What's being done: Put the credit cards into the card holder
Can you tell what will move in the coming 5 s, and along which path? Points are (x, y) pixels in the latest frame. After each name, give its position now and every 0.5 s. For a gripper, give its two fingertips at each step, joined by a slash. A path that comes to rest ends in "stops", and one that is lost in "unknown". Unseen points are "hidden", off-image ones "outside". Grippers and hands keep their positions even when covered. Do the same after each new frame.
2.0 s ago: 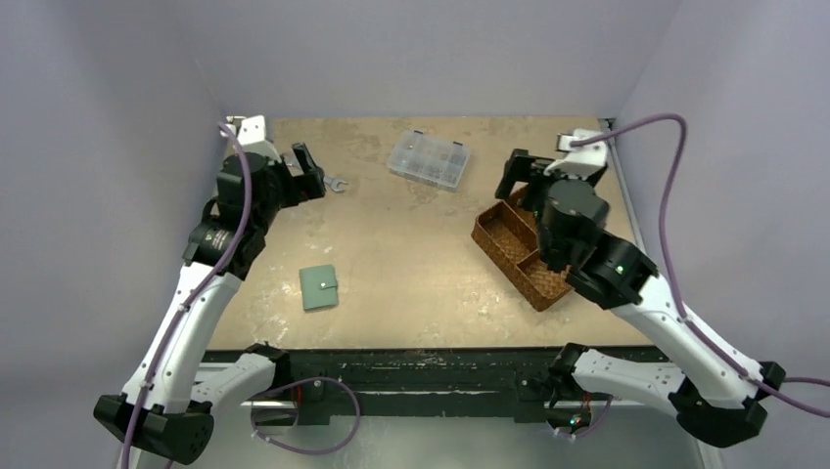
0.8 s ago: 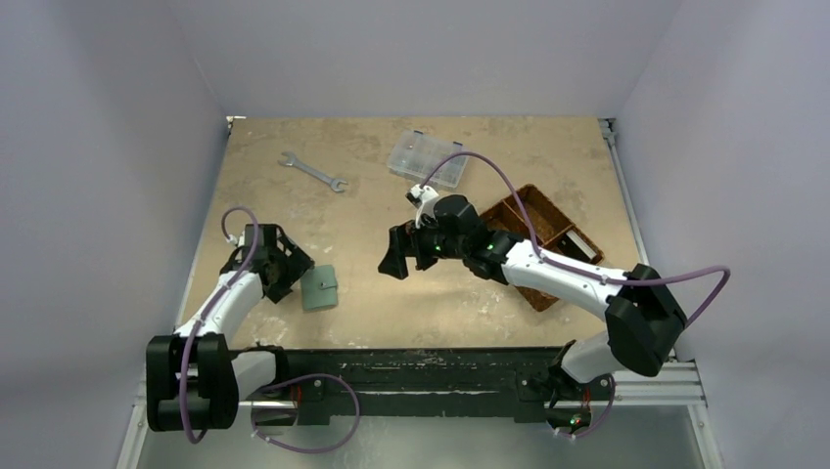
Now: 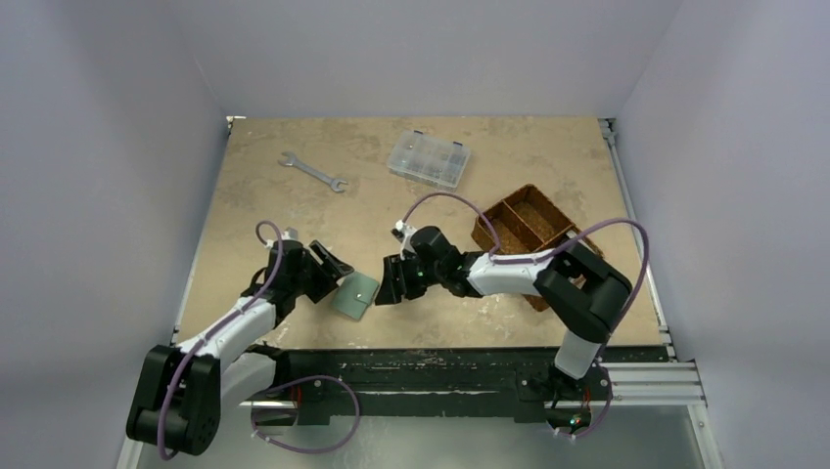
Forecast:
green card holder: (355, 295) (355, 286) (359, 284) (363, 281) (366, 275) (369, 272) (371, 259) (381, 239) (394, 238) (395, 243) (381, 226)
robot's left gripper: (336, 284)/(350, 270) (338, 294)/(350, 282) (350, 298)/(359, 288) (343, 292)/(355, 279) (350, 281)/(359, 272) (359, 273)/(365, 267) (359, 284)/(360, 283) (376, 243)/(376, 243) (386, 245)/(386, 245) stops
robot's right gripper: (375, 301)/(388, 298) (363, 292)/(372, 292) (377, 274)/(388, 272) (377, 277)/(381, 275) (379, 277)/(381, 276) (380, 277)/(381, 276) (380, 278)/(381, 277) (391, 273)/(410, 260) (404, 247)/(415, 235) (405, 234)/(405, 234) (403, 234)/(406, 231)

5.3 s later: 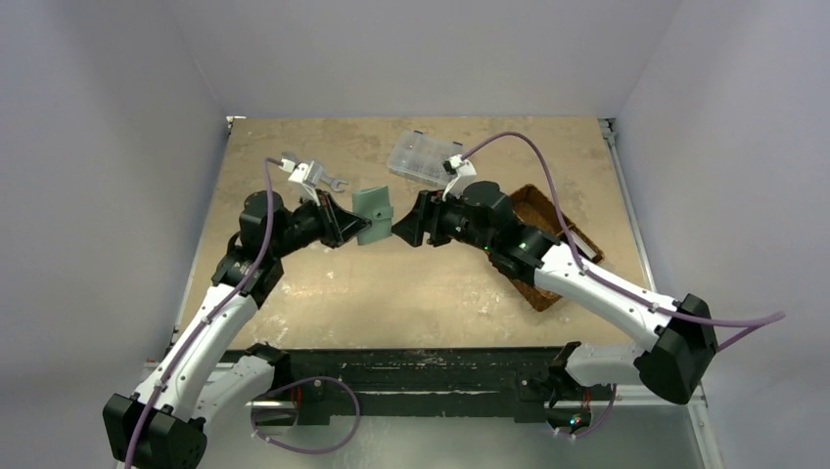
green card holder: (372, 215) (361, 223) (357, 227) (355, 228) (352, 227) (358, 229) (382, 251) (402, 271) (408, 282) (414, 292) (417, 294)
robot's left gripper: (368, 220)/(369, 221) (359, 230)/(359, 230) (355, 234)/(355, 234) (350, 234)/(351, 234) (349, 232)/(350, 233) (355, 232)/(355, 232) (363, 265)/(371, 264) (352, 270)/(378, 263) (369, 257)/(393, 254) (378, 269)/(403, 267) (369, 280)/(394, 277)
robot's right gripper: (393, 227)/(414, 222) (361, 225)/(385, 220) (359, 224)/(382, 220) (381, 226)/(394, 224) (384, 236)/(411, 227) (374, 230)/(383, 227) (403, 258)/(403, 257) (401, 272)/(401, 272) (414, 277)/(414, 277) (450, 295)/(450, 295) (459, 292)/(459, 292)

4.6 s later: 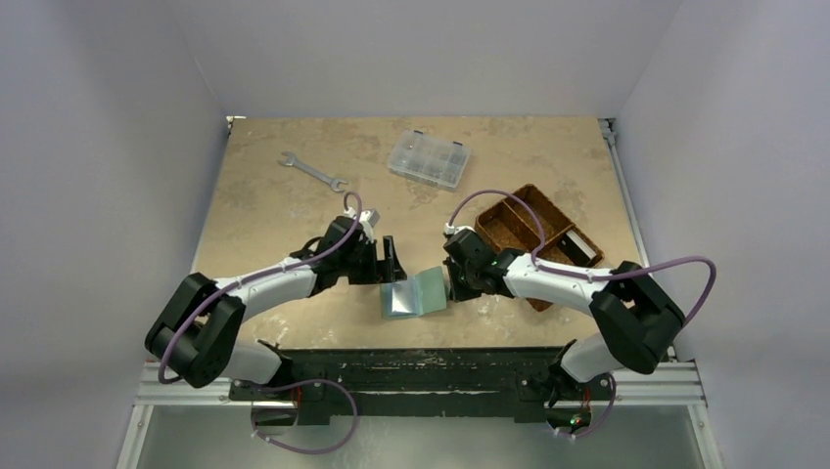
robot's left gripper: (379, 277)/(404, 275) (371, 286)/(389, 283) (373, 301)/(388, 296) (389, 301)/(396, 298) (398, 290)/(400, 289) (395, 273)/(395, 273) (384, 281)/(384, 281) (379, 288)/(380, 288) (384, 259)/(393, 258) (394, 255)/(400, 254) (393, 277)/(393, 277)
robot's right gripper: (454, 295)/(454, 295) (459, 292)/(459, 292) (459, 292)/(459, 291) (457, 291)/(458, 291) (455, 291)/(456, 291) (446, 292)/(462, 287) (410, 276)/(428, 269) (388, 287)/(400, 283) (398, 285)/(412, 280) (385, 294)/(396, 289) (388, 300)/(392, 299)

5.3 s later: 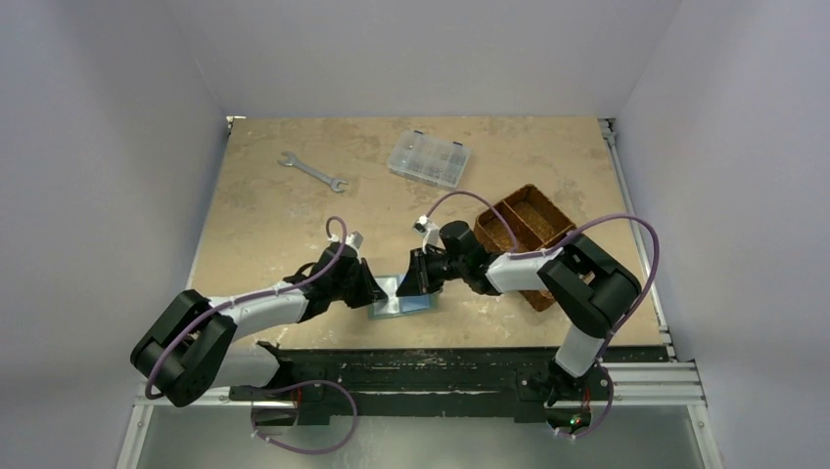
robot's left gripper: (385, 297)/(385, 297) (381, 295)/(381, 295) (385, 287)/(385, 287) (376, 295)/(376, 295) (381, 297)/(381, 297) (373, 296)/(373, 296) (383, 270)/(383, 270) (390, 259)/(392, 258) (377, 298)/(377, 298) (387, 268)/(387, 268) (380, 291)/(380, 291)
robot's right gripper: (398, 292)/(400, 291) (409, 287)/(413, 286) (409, 296)/(412, 296) (409, 290)/(413, 290) (411, 299)/(414, 299) (412, 297)/(416, 296) (405, 269)/(417, 265) (410, 281)/(422, 278) (411, 295)/(412, 295) (405, 282)/(411, 281) (408, 283)/(413, 282)

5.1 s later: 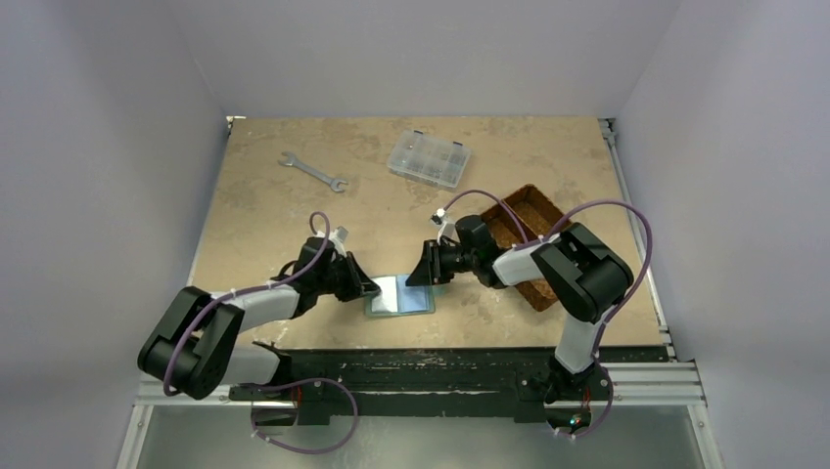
robot's left gripper: (377, 289)/(377, 289) (393, 280)/(394, 279) (372, 305)/(374, 304) (390, 274)/(393, 273) (374, 295)/(380, 294) (381, 237)/(400, 238) (386, 226)/(407, 233) (384, 233)/(406, 242) stops
robot's right gripper: (408, 283)/(413, 282) (400, 298)/(409, 295) (413, 301)/(420, 300) (403, 281)/(411, 279) (409, 286)/(417, 284) (412, 260)/(430, 257) (502, 197)/(543, 184) (583, 238)/(618, 216) (571, 251)/(602, 228) stops

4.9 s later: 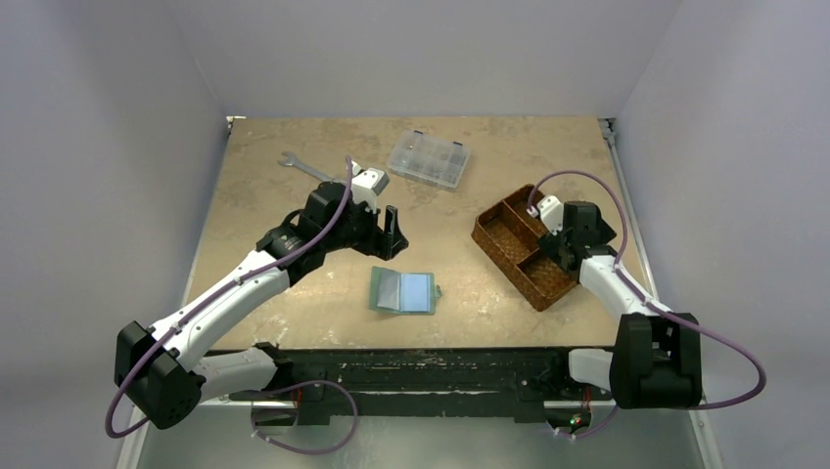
robot's right gripper: (573, 255)/(602, 232) (572, 257)/(600, 234) (573, 254)/(600, 232) (579, 251)/(602, 234) (584, 246)/(599, 235) (586, 246)/(599, 237) (564, 260)/(588, 237) (558, 269)/(584, 243) (560, 271)/(585, 245) (567, 262)/(592, 239) (567, 255)/(590, 238)

